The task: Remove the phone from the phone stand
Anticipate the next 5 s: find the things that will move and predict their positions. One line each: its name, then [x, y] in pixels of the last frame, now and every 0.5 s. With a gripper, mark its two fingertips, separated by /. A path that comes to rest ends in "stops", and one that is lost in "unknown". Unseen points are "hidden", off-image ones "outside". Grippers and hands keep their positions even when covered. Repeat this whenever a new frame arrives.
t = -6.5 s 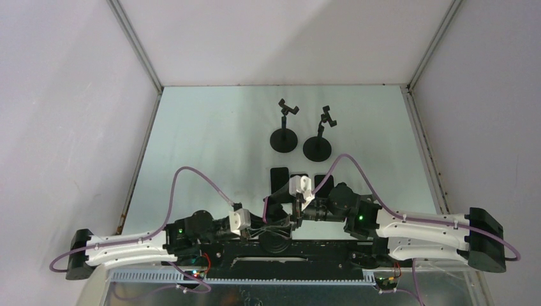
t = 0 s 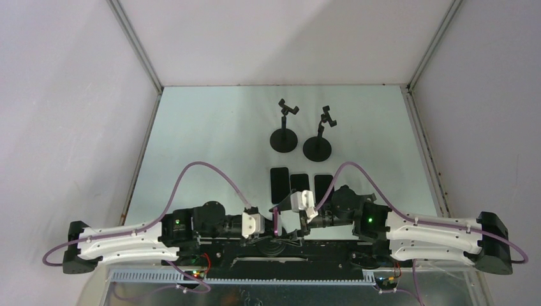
purple-edged phone: [276, 221] [277, 220] [279, 219] [280, 217] [281, 216] [282, 214] [283, 213] [284, 211] [285, 210] [284, 209] [280, 209]
robot's left gripper: [276, 226]/[276, 233] [276, 226]/[276, 232] [277, 224]/[277, 231] [278, 219]/[279, 226] [279, 219]/[280, 225] [280, 218]/[281, 224] [280, 217]/[282, 223] [282, 220]/[283, 227] [283, 228]/[284, 233] [280, 231]/[281, 236] [278, 224]/[281, 237]
robot's right gripper: [270, 238]/[269, 212] [269, 237]/[268, 212] [269, 231]/[267, 206] [269, 225]/[262, 202] [271, 224]/[261, 204] [272, 222]/[262, 202] [273, 220]/[264, 200] [280, 221]/[269, 202] [287, 222]/[275, 203] [282, 229]/[272, 208] [275, 230]/[268, 207]

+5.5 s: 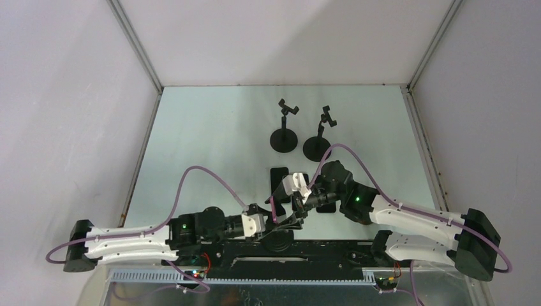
robot's left gripper: [277, 214]/[280, 227] [278, 209]/[280, 223] [282, 216]/[282, 223] [282, 215]/[283, 222] [285, 216]/[286, 223] [285, 222]/[286, 229] [282, 229]/[282, 234] [278, 229]/[278, 232] [278, 224]/[278, 231] [273, 212]/[276, 237] [270, 200]/[275, 220]
robot's right gripper: [271, 227]/[265, 204] [270, 230]/[264, 207] [274, 224]/[267, 201] [275, 220]/[263, 201] [278, 220]/[264, 203] [286, 217]/[272, 201] [284, 223]/[272, 204] [279, 227]/[270, 204] [275, 228]/[269, 204] stops

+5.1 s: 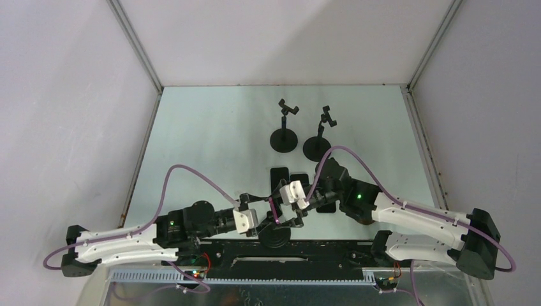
robot's left gripper: [271, 200]/[275, 219] [267, 199]/[273, 220] [266, 201]/[272, 220] [266, 202]/[272, 222] [270, 207]/[275, 225] [273, 212]/[275, 218] [274, 212]/[276, 218] [273, 213]/[275, 219] stops
robot's right gripper: [272, 227]/[264, 204] [270, 226]/[264, 202] [269, 226]/[263, 202] [269, 226]/[263, 202] [270, 226]/[264, 202] [270, 226]/[265, 202] [271, 232]/[264, 201] [274, 228]/[269, 195] [275, 227]/[272, 194] [280, 229]/[278, 197] [284, 232]/[281, 201]

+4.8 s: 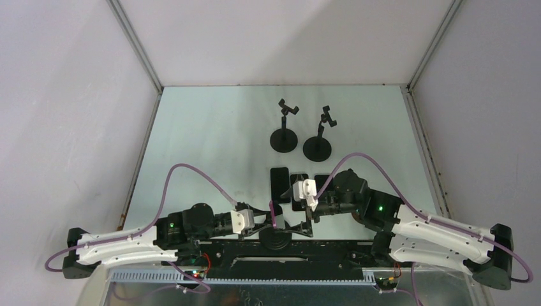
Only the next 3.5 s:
robot's right gripper: [282, 229]/[280, 198] [284, 234]/[282, 209] [280, 229]/[280, 213] [279, 225]/[279, 220] [279, 221]/[279, 221] [280, 227]/[283, 211] [284, 235]/[286, 208] [288, 218]/[297, 193]

